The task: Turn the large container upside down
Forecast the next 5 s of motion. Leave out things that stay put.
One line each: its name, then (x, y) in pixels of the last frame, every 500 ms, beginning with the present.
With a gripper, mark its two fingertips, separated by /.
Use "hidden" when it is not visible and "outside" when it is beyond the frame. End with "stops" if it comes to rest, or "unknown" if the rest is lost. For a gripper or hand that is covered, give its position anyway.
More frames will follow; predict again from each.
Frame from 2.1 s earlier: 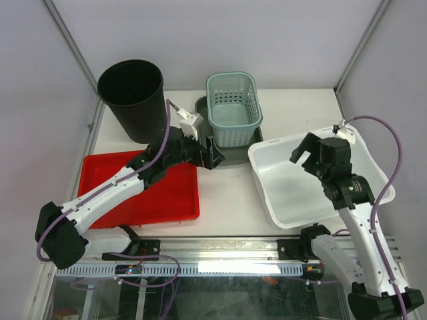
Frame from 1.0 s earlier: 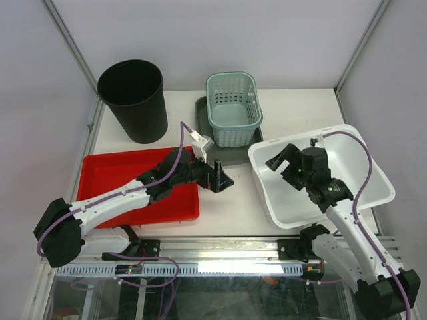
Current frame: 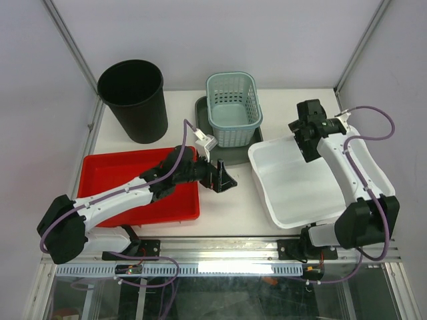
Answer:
large white tub: (318, 176) (318, 176) (312, 167) (301, 149) (287, 134) (285, 139) (284, 144) (292, 146) (297, 146) (303, 144) (296, 151)
light teal perforated basket: (234, 109) (234, 109) (234, 109) (234, 109) (233, 109) (227, 109) (221, 108) stops
dark grey tray: (228, 130) (228, 130) (228, 130) (228, 130) (228, 130) (225, 129) (223, 129) (223, 129) (223, 129) (223, 129) (220, 126)
robot's left gripper: (222, 174)/(237, 182) (221, 173)/(236, 182) (220, 174)/(235, 184) (220, 175)/(234, 184) (216, 169)/(231, 179) (216, 166)/(232, 176) (222, 162)/(237, 173) (234, 161)/(247, 172) (243, 163)/(253, 174) (255, 162)/(264, 172) (265, 166)/(273, 177)
robot's right gripper: (296, 132)/(307, 154) (293, 135)/(303, 155) (293, 136)/(296, 142) (291, 123)/(295, 130) (277, 124)/(281, 126) (279, 120)/(280, 123) (303, 121)/(302, 125) (317, 125)/(316, 129) (324, 127)/(323, 132) (332, 126)/(333, 134) (332, 158)/(337, 170)

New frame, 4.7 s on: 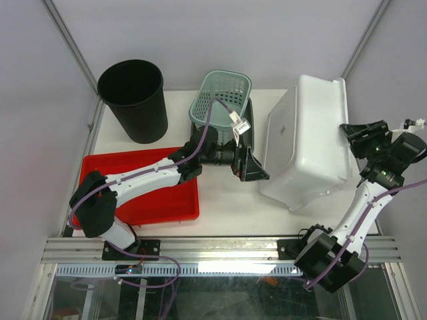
large white tub: (307, 143) (290, 156) (290, 156) (290, 156) (295, 149) (299, 141) (301, 135) (303, 132) (304, 129) stops
robot's left gripper: (261, 165)/(270, 176) (266, 166)/(273, 177) (251, 159)/(266, 168) (209, 168)/(229, 173) (201, 174)/(223, 177) (205, 176)/(226, 181) (208, 178)/(228, 183) stops
robot's right gripper: (342, 127)/(345, 136) (332, 160)/(338, 174) (323, 147)/(334, 160) (278, 166)/(289, 172) (244, 187)/(266, 190) (283, 159)/(303, 170) (269, 167)/(289, 176) (282, 149)/(300, 158) (291, 158)/(310, 170) (308, 149)/(325, 161) (304, 147)/(311, 153)

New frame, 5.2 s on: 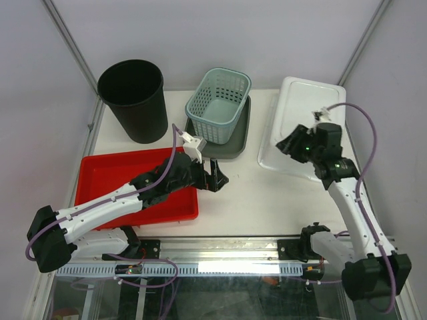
large white tub: (306, 127) (306, 127) (321, 129) (321, 129) (321, 126) (321, 117) stops
light teal perforated basket: (218, 105) (218, 105) (218, 105) (218, 105) (218, 105) (218, 105) (218, 105) (218, 105) (217, 105) (226, 94) (253, 107)
robot's left gripper: (208, 173)/(227, 179) (206, 173)/(225, 176) (208, 174)/(228, 179) (215, 173)/(234, 177) (218, 166)/(239, 170) (217, 161)/(238, 167) (213, 130)/(236, 135) (223, 108)/(246, 115) (230, 120)/(234, 122) (236, 109)/(239, 111) (254, 126)/(256, 127)
robot's right gripper: (279, 144)/(287, 148) (258, 140)/(261, 142) (292, 146)/(294, 147) (303, 155)/(306, 157) (316, 168)/(318, 170) (315, 147)/(317, 149) (307, 150)/(316, 157) (295, 168)/(309, 179) (295, 169)/(308, 181) (299, 165)/(312, 177) (344, 145)/(365, 161)

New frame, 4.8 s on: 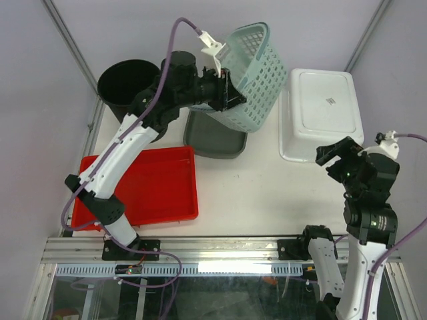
light teal perforated basket: (246, 79) (265, 149) (273, 187) (274, 200) (272, 206) (268, 205) (262, 201) (258, 206) (258, 207) (257, 197) (257, 187)
robot's left gripper: (244, 98)/(246, 100) (255, 162)/(256, 161) (256, 172)/(256, 170) (250, 176)/(250, 173) (247, 187)/(247, 179) (248, 184)/(256, 171) (240, 177)/(254, 170) (236, 169)/(252, 167) (227, 149)/(247, 150) (219, 174)/(236, 176) (221, 180)/(237, 182)
robot's right gripper: (321, 148)/(338, 160) (362, 141)/(386, 159) (344, 140)/(368, 155) (325, 145)/(348, 157) (308, 152)/(329, 162) (304, 155)/(325, 165) (301, 162)/(322, 172) (295, 173)/(317, 183) (292, 186)/(306, 194) (294, 188)/(296, 190) (293, 161)/(299, 166)

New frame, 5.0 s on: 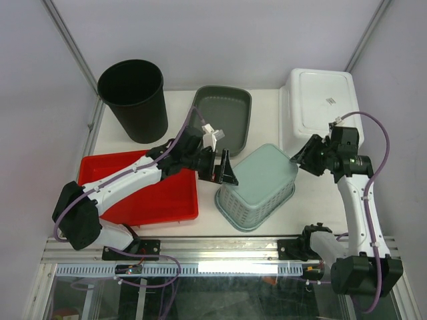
light teal perforated basket: (257, 187) (268, 191) (274, 192) (276, 188) (287, 189) (290, 189) (293, 189) stops
robot's left gripper: (222, 181)/(238, 183) (237, 193)/(251, 195) (243, 192)/(257, 194) (253, 195)/(266, 197) (268, 194)/(281, 196) (272, 193)/(285, 196) (268, 183)/(282, 188) (255, 179)/(270, 184) (215, 149)/(232, 149) (203, 146)/(222, 144) (202, 145)/(221, 144)
robot's right gripper: (292, 159)/(300, 165) (304, 160)/(321, 171) (303, 183)/(309, 189) (301, 168)/(306, 173) (317, 157)/(337, 172) (325, 164)/(347, 179) (319, 163)/(342, 176) (310, 168)/(328, 175) (288, 169)/(293, 171) (250, 182)/(256, 182) (261, 185)/(268, 185)

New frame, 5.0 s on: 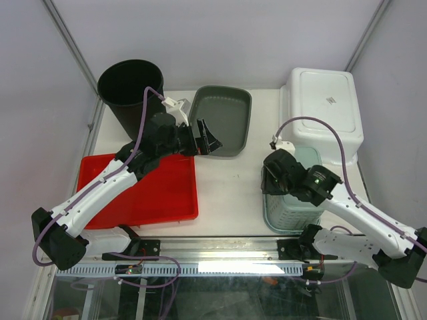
light teal perforated basket: (295, 189) (298, 189) (305, 191) (321, 191) (333, 192) (350, 193) stops
dark grey tray: (219, 121) (219, 121) (219, 121) (219, 121) (219, 121) (219, 121) (219, 121) (219, 121) (217, 119) (226, 114) (236, 111)
robot's left gripper: (202, 145)/(221, 144) (203, 147)/(222, 145) (204, 147)/(223, 146) (207, 148)/(225, 147) (206, 149)/(225, 148) (207, 150)/(225, 149) (215, 141)/(235, 140) (231, 133)/(253, 136) (236, 141)/(245, 143) (243, 138)/(245, 139) (256, 119)/(257, 119)
robot's right gripper: (262, 186)/(270, 185) (265, 187)/(273, 187) (280, 186)/(287, 188) (282, 186)/(291, 188) (296, 182)/(307, 187) (311, 175)/(325, 186) (288, 164)/(306, 172) (289, 165)/(307, 172) (289, 167)/(309, 175) stops

